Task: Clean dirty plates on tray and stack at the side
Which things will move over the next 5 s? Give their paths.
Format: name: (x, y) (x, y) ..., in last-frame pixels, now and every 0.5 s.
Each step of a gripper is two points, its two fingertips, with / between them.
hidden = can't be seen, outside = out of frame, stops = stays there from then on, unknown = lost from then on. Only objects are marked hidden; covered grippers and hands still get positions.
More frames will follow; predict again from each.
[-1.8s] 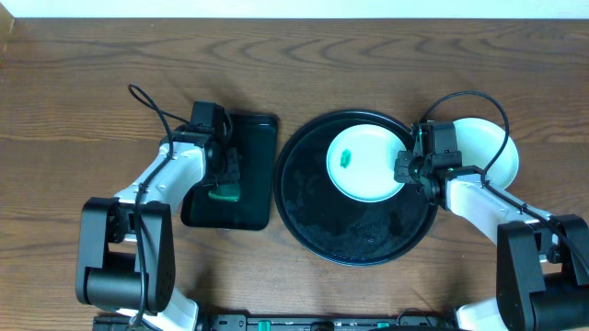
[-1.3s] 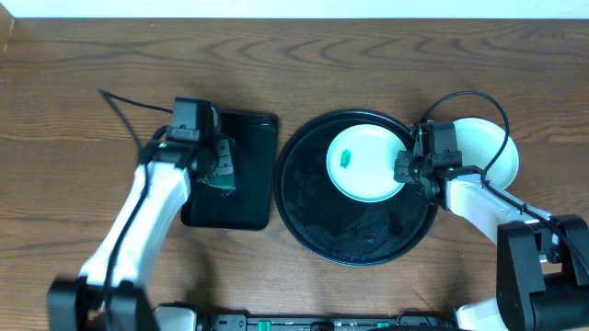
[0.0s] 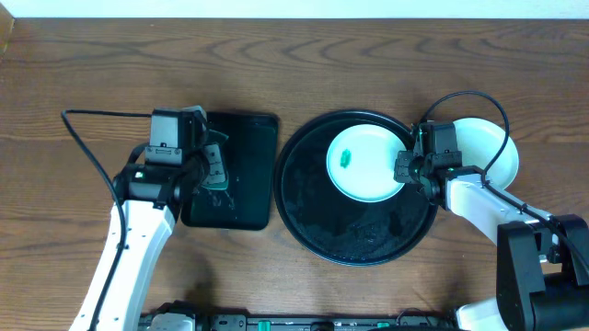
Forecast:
green sponge: (214, 161) (219, 162) (220, 157) (216, 135) (256, 123) (310, 135) (328, 151) (328, 157) stops
pale green plate: (367, 163) (364, 163) (356, 165) stops
robot's left gripper: (209, 159)/(211, 158) (215, 159)/(217, 159) (216, 155)/(219, 155) (210, 138)/(213, 138) (254, 120)/(259, 120) (320, 128)/(325, 128) (328, 145)/(331, 146) (326, 151)/(330, 151) (327, 150)/(330, 151) (328, 156)/(331, 156) (330, 157)/(334, 157)
robot's right gripper: (405, 162)/(405, 162) (403, 162)/(403, 162) (394, 164)/(394, 164) stops

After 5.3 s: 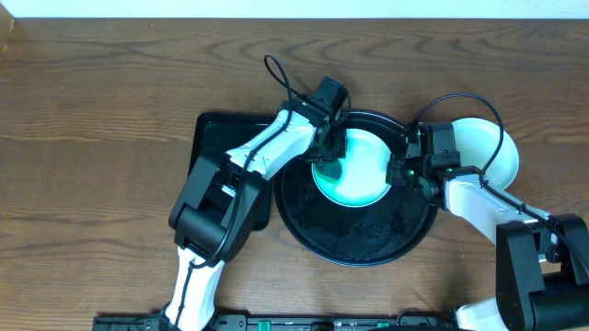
green sponge: (330, 161) (335, 165) (342, 170) (340, 163) (331, 145) (329, 148) (331, 154) (331, 159) (327, 162) (326, 166) (325, 168)
pale green plate: (352, 168) (352, 168) (352, 168) (352, 168) (351, 168) (348, 169) (347, 169) (347, 169) (344, 169) stops
robot's left gripper: (333, 158)/(336, 158) (341, 161)/(344, 161) (346, 165)/(349, 164) (355, 149)/(358, 149) (330, 140)/(333, 140) (327, 142)/(331, 142) (331, 148)/(335, 148) (328, 151)/(331, 151) (324, 158)/(327, 158) (323, 160)/(326, 160) (322, 164)/(326, 165)
robot's right gripper: (390, 164)/(390, 164) (391, 165)/(391, 165) (391, 165)/(391, 165) (389, 164)/(389, 164) (389, 164)/(389, 164) (386, 165)/(386, 165) (385, 164)/(385, 164) (384, 162)/(384, 162) (381, 163)/(381, 163) stops

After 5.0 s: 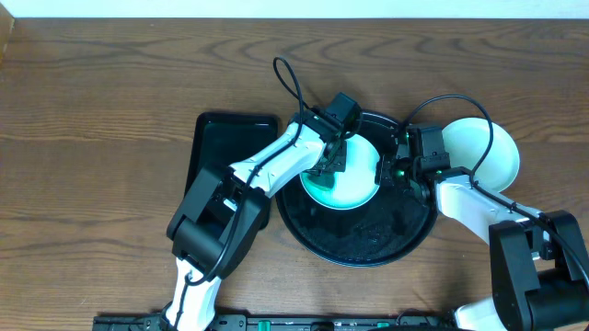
green sponge: (325, 168) (326, 168) (329, 170) (339, 173) (350, 177) (350, 170) (340, 159) (329, 162) (323, 165) stops
robot's left gripper: (322, 164)/(326, 165) (326, 166)/(329, 167) (329, 168)/(333, 169) (348, 173)/(351, 173) (362, 180)/(364, 180) (362, 165)/(364, 165) (337, 152)/(339, 152) (324, 158)/(326, 159) (319, 159)/(321, 159) (319, 164)/(321, 164) (327, 167)/(329, 167)

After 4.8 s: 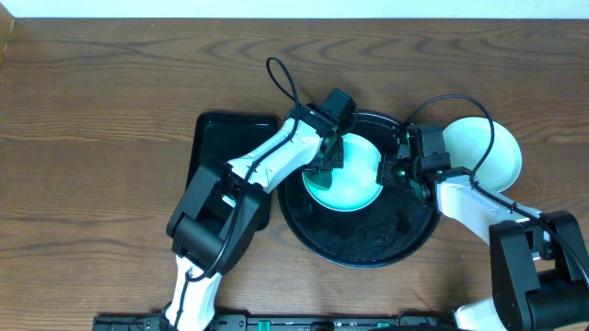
green sponge: (323, 167) (330, 171) (348, 178) (330, 166) (249, 150) (221, 176) (219, 181) stops
robot's left gripper: (323, 166)/(325, 166) (335, 173)/(337, 172) (359, 182)/(361, 182) (345, 150)/(347, 150) (236, 146)/(238, 145) (219, 170)/(221, 170) (217, 176)/(219, 175) (214, 182)/(225, 179) (210, 172)/(227, 168) (166, 141)/(198, 132) (126, 151)/(165, 139)

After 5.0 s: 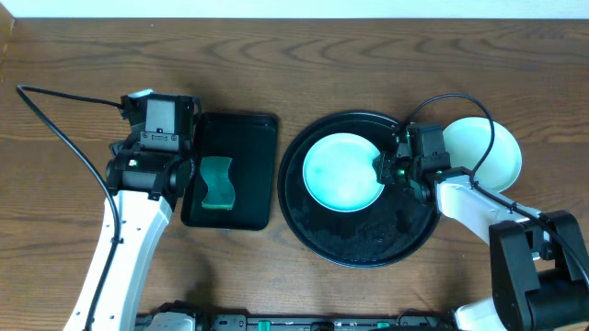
pale green plate: (343, 172) (343, 172) (343, 172) (349, 172) (354, 171) (358, 162) (358, 152) (340, 148) (338, 146) (348, 131) (350, 131)
robot's right gripper: (374, 162)/(384, 164) (374, 163)/(383, 164) (377, 169)/(385, 169) (382, 169)/(382, 169) (391, 172)/(391, 172) (402, 161)/(402, 161) (398, 154)/(398, 154) (380, 155)/(380, 155) (378, 150)/(378, 150) (386, 146)/(386, 146) (389, 142)/(389, 142)

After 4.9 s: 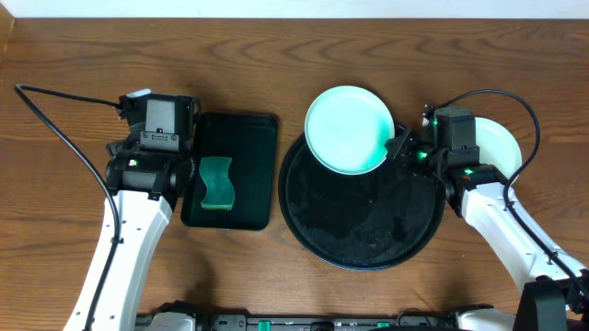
pale green plate: (350, 130) (352, 136) (364, 114) (303, 117) (253, 124) (236, 130) (234, 118) (228, 99) (231, 91) (237, 90) (240, 96)
robot's right gripper: (388, 143)/(388, 143) (393, 146)/(393, 146) (407, 124)/(407, 124) (357, 117)/(357, 117) (291, 121)/(291, 121) (279, 119)/(279, 119) (278, 99)/(278, 99) (257, 87)/(257, 87) stops

